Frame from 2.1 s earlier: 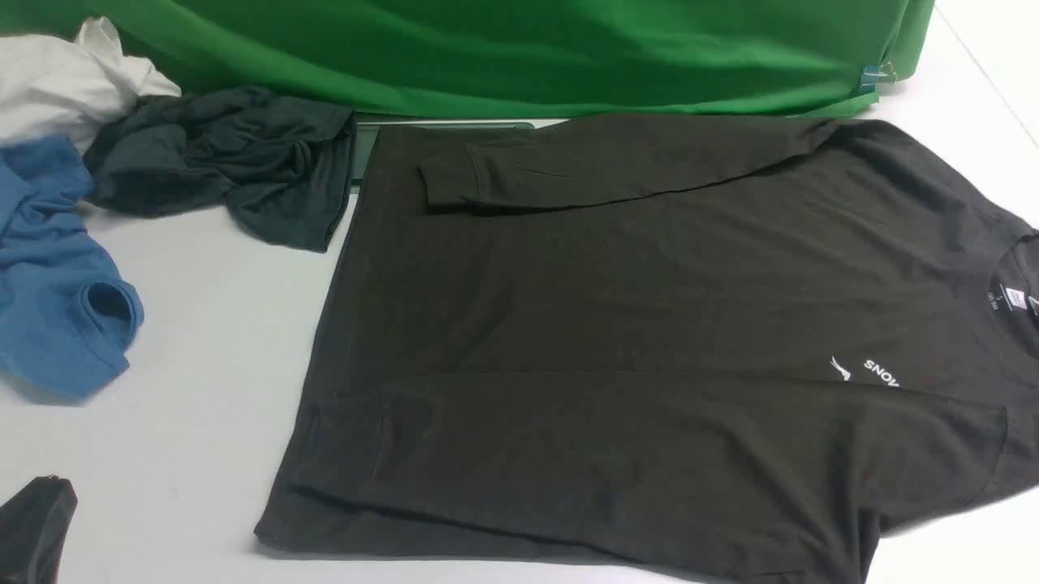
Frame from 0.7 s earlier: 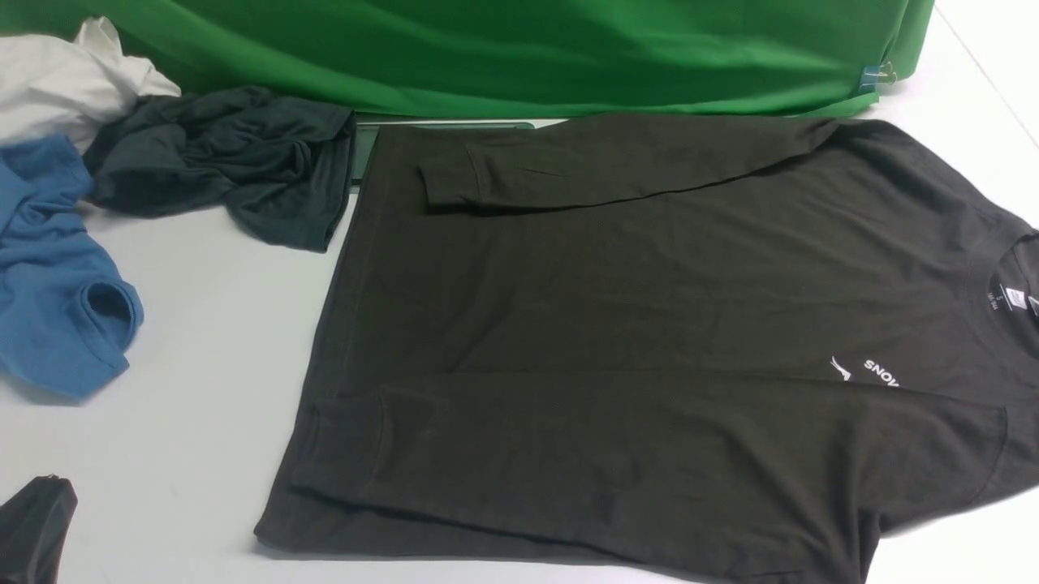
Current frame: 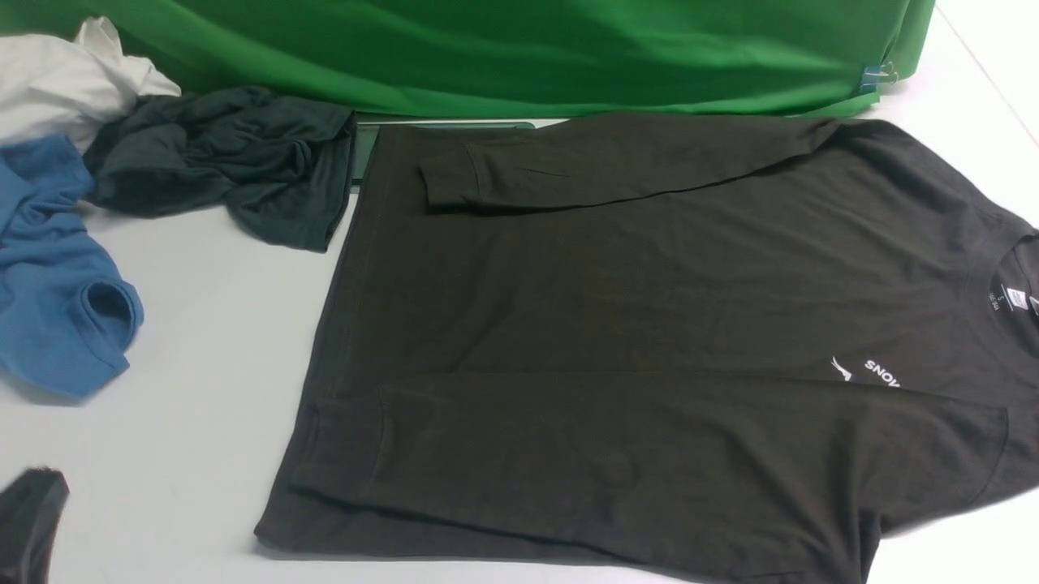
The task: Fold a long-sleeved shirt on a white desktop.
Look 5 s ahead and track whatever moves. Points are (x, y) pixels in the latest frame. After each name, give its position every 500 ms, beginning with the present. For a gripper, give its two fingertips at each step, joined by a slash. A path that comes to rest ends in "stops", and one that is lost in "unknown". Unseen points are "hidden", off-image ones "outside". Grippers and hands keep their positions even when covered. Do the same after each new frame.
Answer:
robot's left gripper: (42, 486)/(45, 486) outside outside outside (235, 379)/(246, 379) (301, 410)/(364, 415) (324, 416)/(368, 419) (298, 402)/(348, 406) (319, 405)/(346, 408) (331, 411)/(336, 411) (326, 391)/(331, 391)
robot's right gripper: outside outside outside (1002, 68)/outside (840, 266)/(875, 249) (840, 284)/(875, 267) (840, 286)/(874, 270) stops

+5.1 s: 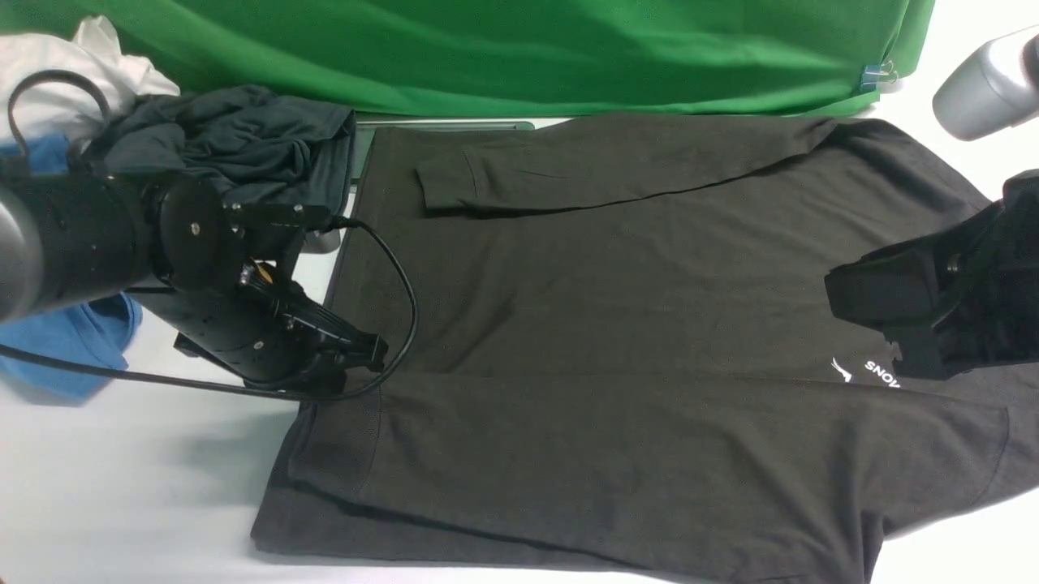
robot's left gripper: (328, 387)/(333, 387) (323, 391)/(339, 392) (293, 438)/(345, 442) (311, 392)/(356, 395) (317, 419)/(346, 422) (330, 418)/(337, 419) (328, 391)/(334, 392) (357, 241)/(362, 242) (390, 226)/(394, 228) (370, 136)/(375, 137) (387, 184)/(392, 186)

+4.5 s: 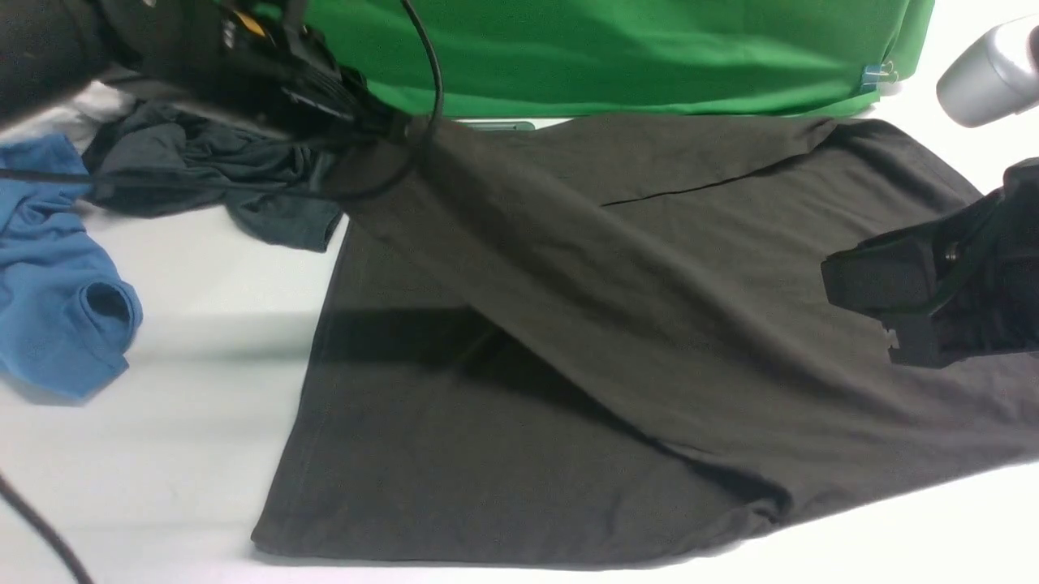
robot's left gripper: (368, 126)/(373, 128) (389, 191)/(394, 192) (330, 214)/(376, 223) (374, 150)/(437, 130) (415, 200)/(463, 176) (432, 209)/(475, 180) (441, 204)/(478, 179) (454, 204)/(455, 203) (417, 158)/(418, 158) (386, 192)/(402, 185) (413, 186)/(453, 159)

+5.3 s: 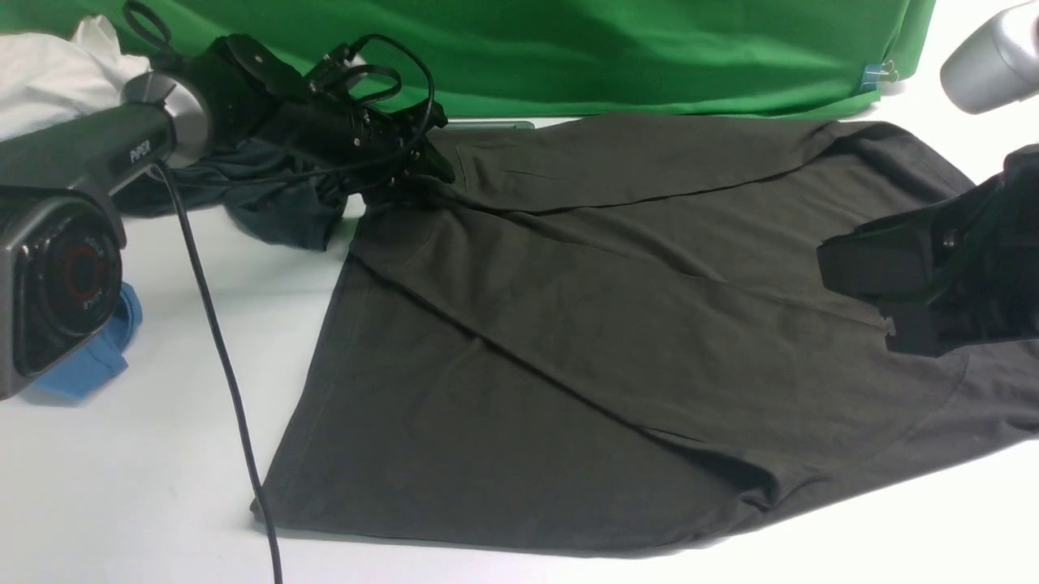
dark long-sleeved shirt: (646, 326) (645, 329) (644, 332) (643, 335) (641, 337) (640, 338) (640, 339) (640, 339) (640, 339) (640, 339) (632, 345)
robot's left gripper: (427, 187)/(450, 171) (439, 176)/(441, 175) (402, 135)/(405, 134) (386, 169)/(389, 168) (437, 133)/(440, 131) (434, 27)/(437, 25) (381, 272)/(386, 271) (291, 308)/(360, 307) (218, 527)/(311, 512) (277, 494)/(310, 487) (231, 461)/(234, 460)
robot's right gripper: (827, 263)/(861, 248) (827, 264)/(861, 248) (895, 123)/(936, 109) (985, 91)/(1033, 80) (987, 96)/(1034, 85) (988, 99)/(1036, 88) (988, 98)/(1036, 87) (939, 216)/(982, 204) (916, 324)/(956, 311) (926, 381)/(979, 362) (921, 493)/(992, 432)

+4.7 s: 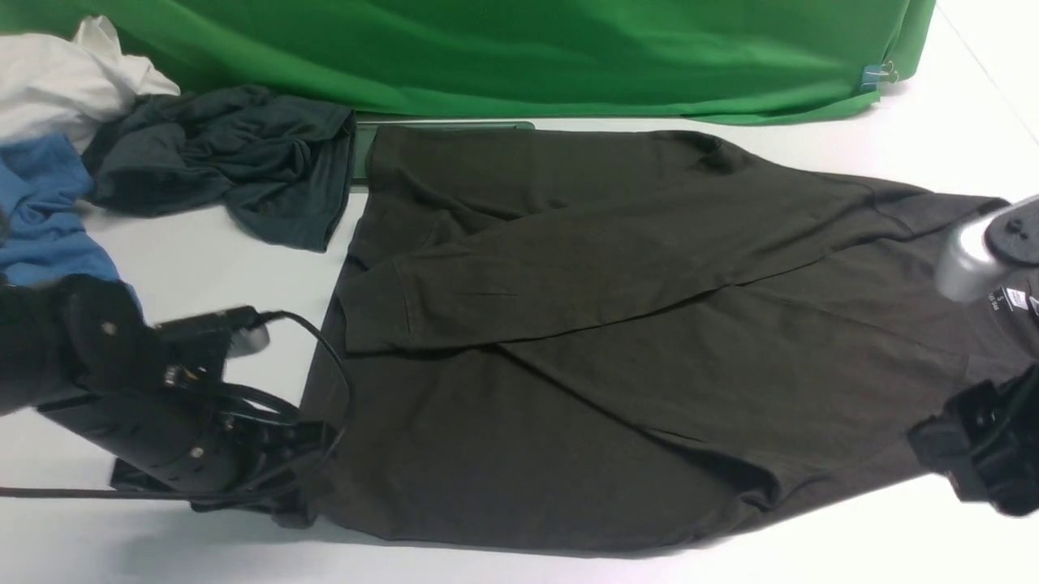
dark long-sleeved shirt: (641, 339) (624, 350) (616, 355) (615, 358) (614, 360) (614, 334) (614, 307) (622, 270) (631, 245) (633, 249) (636, 252)
robot's left gripper: (287, 499)/(291, 498) (188, 441)/(192, 440) (170, 481)/(174, 480) (170, 473)/(174, 472) (172, 475)/(175, 475) (168, 440)/(172, 439) (197, 321)/(201, 320) (262, 116)/(265, 115) (342, 103)/(354, 100) (282, 92)/(350, 78) (226, 271)/(293, 244)
robot's right gripper: (924, 441)/(1009, 407) (976, 484)/(1019, 398) (928, 514)/(941, 435) (915, 510)/(928, 451) (916, 505)/(918, 500) (947, 485)/(949, 480) (934, 399)/(936, 394) (892, 246)/(895, 242) (818, 190)/(835, 176) (843, 144)/(909, 118) (1017, 208)/outside

